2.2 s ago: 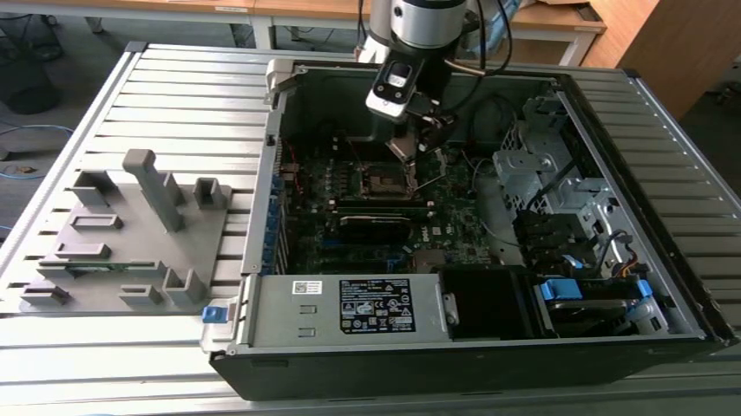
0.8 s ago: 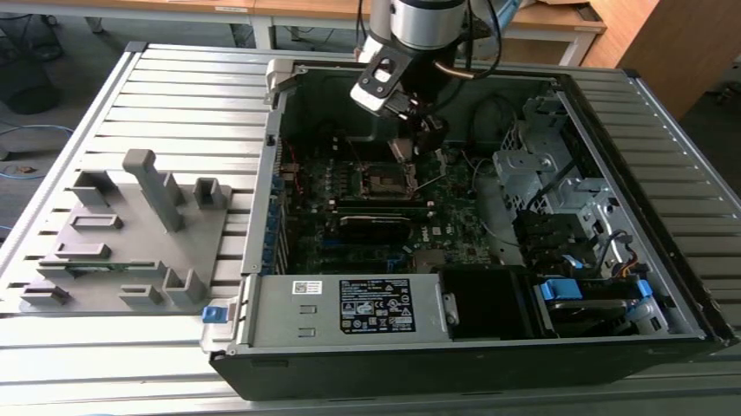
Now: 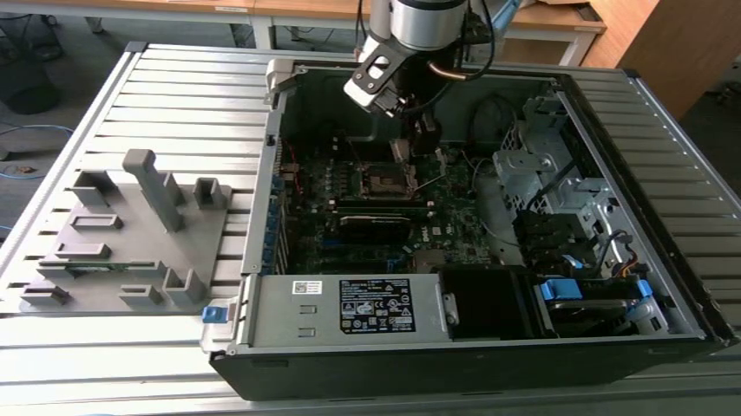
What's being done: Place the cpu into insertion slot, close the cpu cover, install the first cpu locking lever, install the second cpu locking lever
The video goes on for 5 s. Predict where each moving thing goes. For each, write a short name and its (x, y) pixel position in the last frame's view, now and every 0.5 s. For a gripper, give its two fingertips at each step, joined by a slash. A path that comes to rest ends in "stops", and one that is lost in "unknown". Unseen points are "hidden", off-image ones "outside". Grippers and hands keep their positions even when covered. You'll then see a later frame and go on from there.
silver square CPU: (403, 150) (403, 150) (401, 150) (398, 150) (396, 151) (394, 156) (393, 159) (391, 163) (391, 165) (389, 168) (388, 171)
gripper: (418, 163)/(410, 142) (417, 164)/(411, 142) (414, 164)/(408, 143) (411, 165)/(406, 143) (409, 165)/(404, 144) (407, 169)/(402, 148) (405, 173)/(400, 152) (403, 177)/(398, 156) (402, 180)/(397, 158) (400, 182)/(396, 161) (398, 185)/(394, 164)

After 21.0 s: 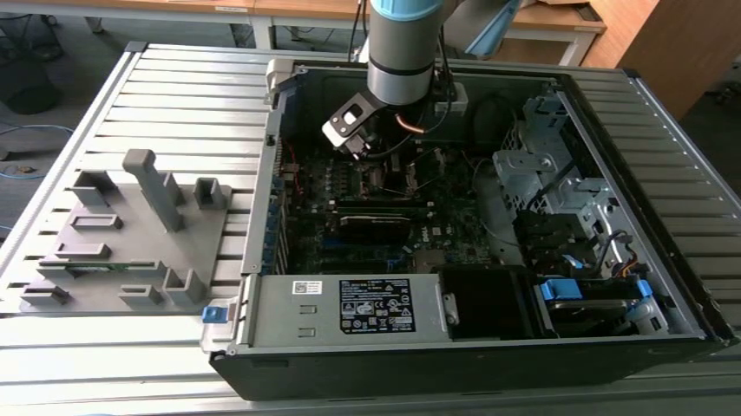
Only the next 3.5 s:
gripper: (393, 193)/(390, 172) (393, 194)/(390, 171) (393, 191)/(390, 168) (394, 185)/(391, 162) (394, 184)/(391, 160) (394, 184)/(391, 160) (394, 180)/(391, 164) (393, 174)/(392, 170)

